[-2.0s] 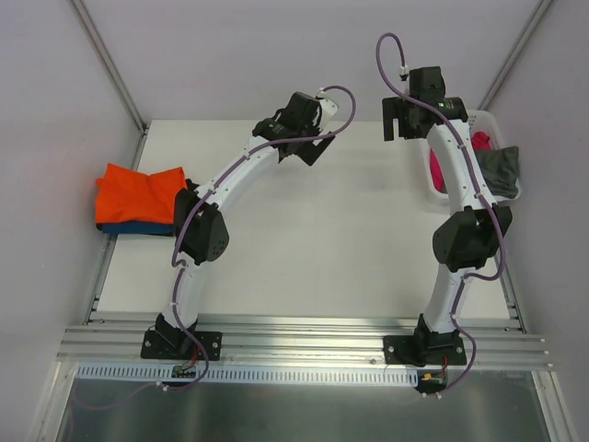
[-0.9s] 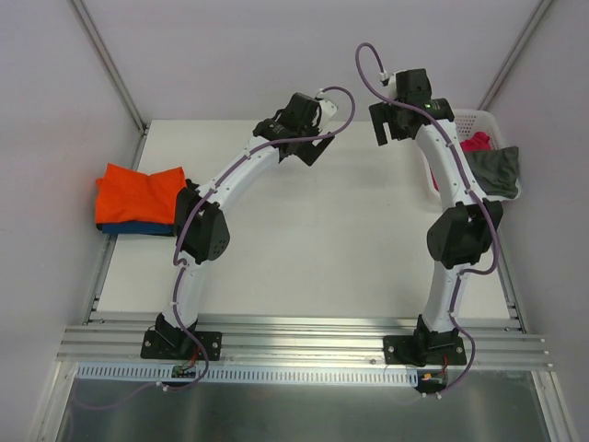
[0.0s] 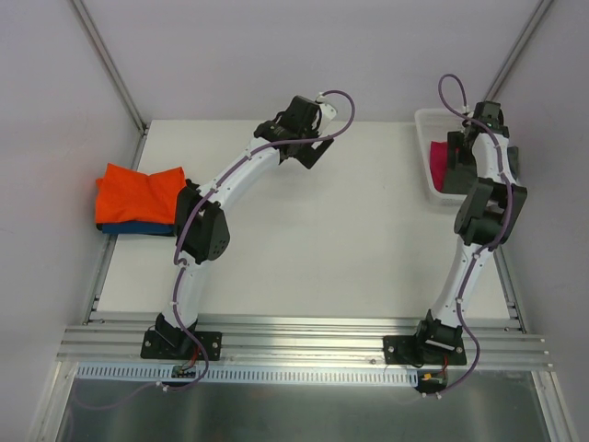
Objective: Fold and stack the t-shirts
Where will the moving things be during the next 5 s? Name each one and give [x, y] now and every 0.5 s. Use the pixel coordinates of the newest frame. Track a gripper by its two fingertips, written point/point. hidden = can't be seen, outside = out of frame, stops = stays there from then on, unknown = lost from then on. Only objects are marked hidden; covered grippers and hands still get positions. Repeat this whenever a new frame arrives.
dark gray t-shirt: [484, 172] [480, 173] [477, 171] [420, 135] [302, 202] [290, 250] [290, 252] [290, 252] [286, 251] stops
robot's left gripper: [285, 136]/[309, 158] [285, 136]/[309, 158] [283, 137]/[307, 157] [207, 117]/[238, 123] [190, 120]/[223, 121] [177, 129]/[211, 132] [156, 126]/[191, 124] [138, 132]/[173, 127] [115, 136]/[153, 128] [120, 144]/[156, 134] [121, 144]/[157, 134]
robot's right gripper: [454, 168]/[482, 167] [455, 175]/[470, 175] [459, 170]/[459, 170] [408, 109]/[408, 109] [361, 153]/[387, 143] [319, 177]/[338, 164] [269, 231]/[281, 218] [233, 281]/[242, 264] [235, 269]/[241, 258] [238, 259]/[244, 248] [235, 246]/[242, 232]

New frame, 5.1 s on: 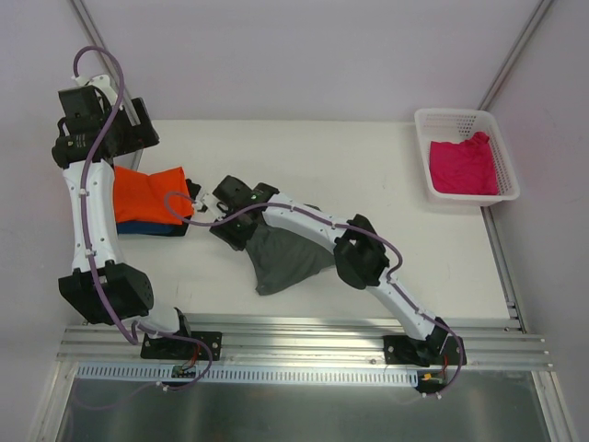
dark gray t-shirt: [286, 247] [290, 247] [286, 228] [291, 212] [306, 225] [312, 236] [312, 236] [312, 236] [312, 236] [314, 234] [317, 220]
robot's left gripper: [120, 145]/[156, 135] [119, 150]/[156, 140] [129, 156]/[163, 145] [130, 143]/[162, 130] [142, 142]/[172, 129] [151, 157]/[179, 145] [146, 157]/[176, 147] [144, 159]/[175, 148] [144, 159]/[175, 148] [150, 166]/[179, 156] [188, 197]/[215, 202]
robot's right gripper: [236, 249]/[244, 235] [244, 241]/[244, 241] [258, 183]/[258, 183] [311, 130]/[311, 130] [361, 239]/[375, 221] [324, 209]/[333, 196] [309, 210]/[314, 198] [307, 216]/[312, 207] [310, 215]/[311, 213] [312, 201]/[312, 201] [327, 156]/[327, 156]

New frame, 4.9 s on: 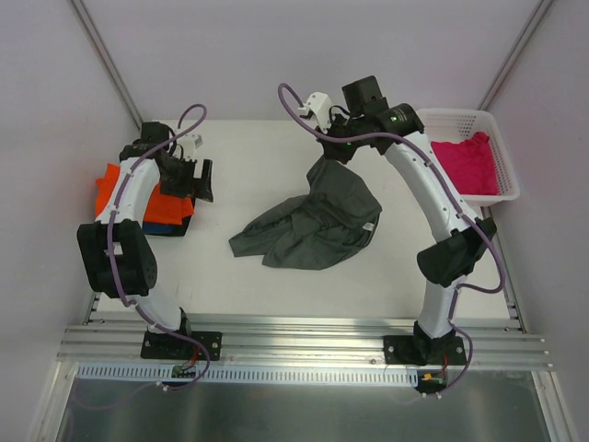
dark gray t-shirt: [318, 222] [317, 208] [316, 199] stops
robot's left gripper: [184, 196]/[211, 199] [200, 207]/[224, 214] [217, 206]/[239, 213] [248, 205]/[267, 215] [240, 185]/[255, 200] [238, 192]/[251, 207] [251, 198]/[263, 212] [253, 198]/[266, 210] [258, 201]/[264, 206] [254, 200]/[261, 205] [257, 205]/[261, 208]
robot's right gripper: [326, 157]/[326, 157] [334, 122]/[334, 122] [337, 98]/[337, 98] [337, 103]/[337, 103] [338, 103]/[338, 103] [338, 105]/[338, 105] stops

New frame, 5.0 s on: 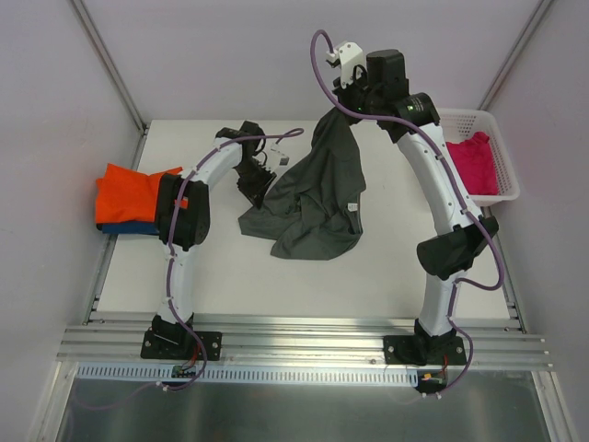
dark gray t-shirt: [317, 196] [317, 198] [329, 188] [340, 179] [320, 202] [334, 257] [328, 236] [327, 219] [326, 217] [326, 220] [326, 226]
robot's left gripper: [258, 206]/[260, 208] [253, 203]/[254, 203] [232, 145]/[233, 145] [200, 121]/[201, 122] [171, 147]/[172, 148] [191, 152]/[193, 154] [239, 162]/[239, 162] [237, 148]/[238, 149] [230, 154]/[231, 154] [229, 153]/[229, 154] [227, 162]/[228, 162]
robot's right gripper: [339, 108]/[339, 108] [344, 109]/[344, 109] [388, 104]/[388, 104] [465, 100]/[465, 100] [528, 173]/[528, 173] [478, 160]/[478, 160] [398, 125]/[398, 125] [384, 141]/[384, 141] [393, 147]/[393, 147] [399, 146]/[399, 146] [395, 173]/[395, 173]

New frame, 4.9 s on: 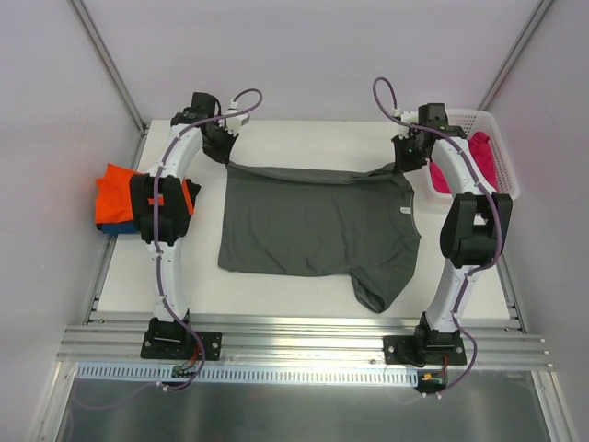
dark gray t-shirt: [326, 226] [326, 226] [326, 228] [326, 225] [327, 215] [327, 212] [327, 212] [324, 213] [324, 214] [325, 215] [325, 221]
robot's left gripper: [227, 161]/[228, 162] [225, 157]/[226, 157] [224, 164]/[225, 165] [228, 150]/[229, 150] [228, 147]/[229, 148] [228, 147]/[229, 148] [226, 150]/[227, 150] [222, 147]/[223, 148] [222, 153]/[223, 154] stops
robot's right gripper: [395, 172]/[395, 172] [399, 167]/[399, 167] [402, 180]/[402, 180] [403, 150]/[403, 150] [392, 121]/[392, 121] [393, 114]/[393, 114] [393, 123]/[393, 123] [393, 129]/[393, 129] [392, 134]/[392, 134] [397, 138]/[397, 138] [395, 154]/[395, 154]

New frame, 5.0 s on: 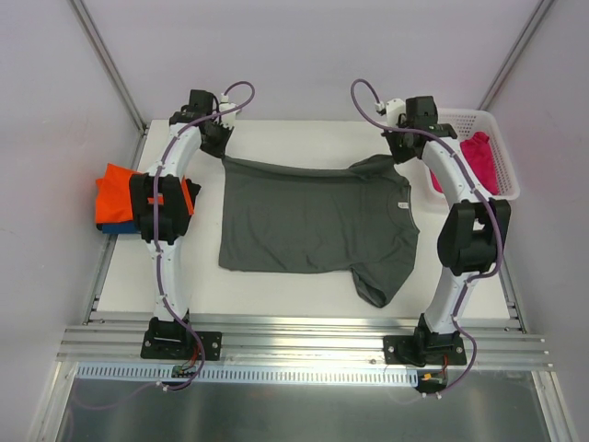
dark gray t-shirt: [325, 222] [322, 221] [322, 221] [322, 219] [322, 217] [322, 206] [322, 160] [320, 146] [317, 159] [313, 170] [308, 169]
robot's left gripper: [222, 156]/[223, 156] [216, 151]/[217, 152] [218, 152]/[219, 152] [218, 158]/[219, 159] [219, 158]/[220, 159] [217, 150]/[218, 151] [206, 120]/[207, 120] [170, 95]/[172, 96] [156, 98]/[158, 99] [192, 93]/[193, 93] [196, 112]/[197, 113]
robot's right gripper: [395, 157]/[395, 157] [399, 164]/[399, 164] [400, 155]/[400, 155] [384, 144]/[384, 144] [385, 136]/[385, 136] [384, 122]/[384, 122] [407, 83]/[407, 83] [481, 87]/[481, 87] [532, 100]/[532, 100] [449, 74]/[449, 74] [419, 101]/[419, 101]

